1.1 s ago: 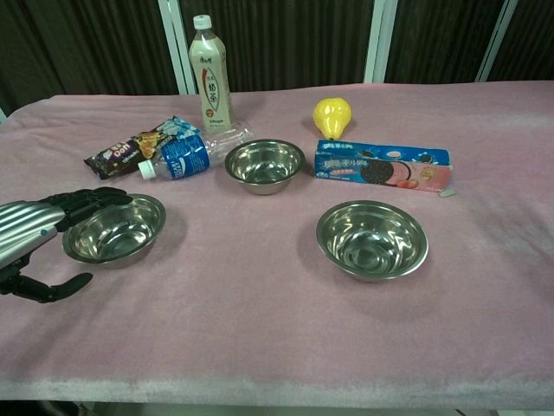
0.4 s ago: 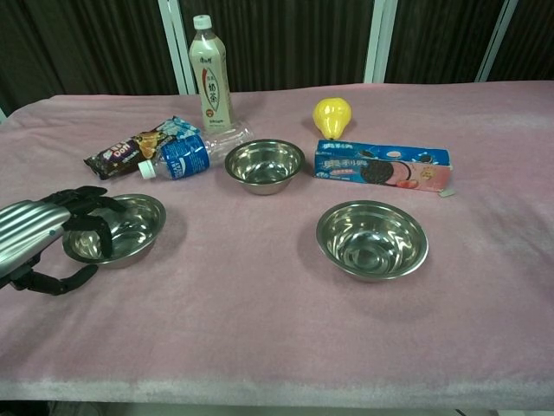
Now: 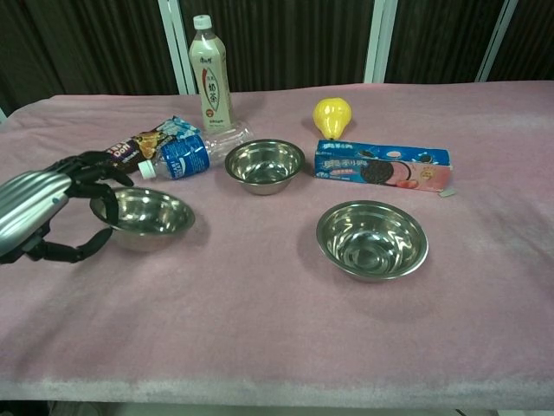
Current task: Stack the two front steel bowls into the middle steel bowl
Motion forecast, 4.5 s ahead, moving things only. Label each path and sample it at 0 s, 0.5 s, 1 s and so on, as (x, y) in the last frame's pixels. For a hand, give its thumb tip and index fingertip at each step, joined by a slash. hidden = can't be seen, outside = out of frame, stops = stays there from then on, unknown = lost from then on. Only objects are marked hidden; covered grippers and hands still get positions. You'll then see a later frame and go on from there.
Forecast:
steel bowl: (143, 218) (197, 120) (243, 154) (264, 166) stops
steel bowl: (372, 241) (372, 241) (372, 241) (372, 241) (372, 241) (373, 241) (361, 186) (340, 92) (269, 147) (262, 166)
left robot hand: (111, 231)/(113, 222) (171, 126)/(171, 112) (223, 158)/(225, 148) (163, 181)/(179, 116) outside outside outside outside outside outside
right robot hand: outside outside outside outside (420, 276)/(370, 236) (404, 277)/(384, 255) (376, 218)/(375, 207) (347, 117)/(345, 105) (274, 166)/(269, 156) (301, 196)/(252, 127)

